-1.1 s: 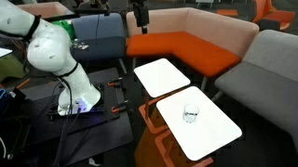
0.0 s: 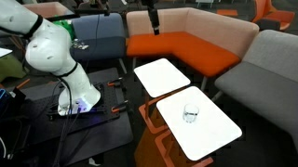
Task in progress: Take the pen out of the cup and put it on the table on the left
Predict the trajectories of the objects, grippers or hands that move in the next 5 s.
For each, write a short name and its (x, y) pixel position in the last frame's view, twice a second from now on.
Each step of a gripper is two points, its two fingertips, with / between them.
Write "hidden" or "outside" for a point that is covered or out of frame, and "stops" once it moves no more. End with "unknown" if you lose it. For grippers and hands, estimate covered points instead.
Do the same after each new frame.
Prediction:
gripper: (158, 34)/(155, 27) (185, 62)/(187, 52) (193, 82)/(201, 74) (190, 101)/(201, 95) (191, 107)/(199, 103) (195, 108)/(196, 107) (192, 110)/(194, 108) (192, 110)/(194, 109) (190, 112)/(194, 111) (191, 113)/(194, 111) (192, 115)/(195, 113)

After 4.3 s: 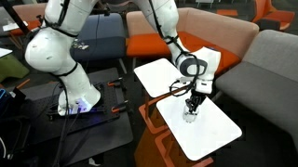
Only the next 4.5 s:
black and white marker pen: (191, 114) (192, 113) (193, 113) (194, 110) (195, 94) (192, 81) (173, 75) (165, 77) (161, 78) (162, 79)
gripper: (191, 112)/(194, 111) (191, 114)/(195, 112) (192, 115)/(194, 115) (195, 114)/(197, 113) (207, 106)/(208, 105) (195, 81)/(196, 80) (174, 76)/(174, 75) (163, 78)/(163, 78) (163, 78)/(164, 76) (171, 70)/(172, 65)

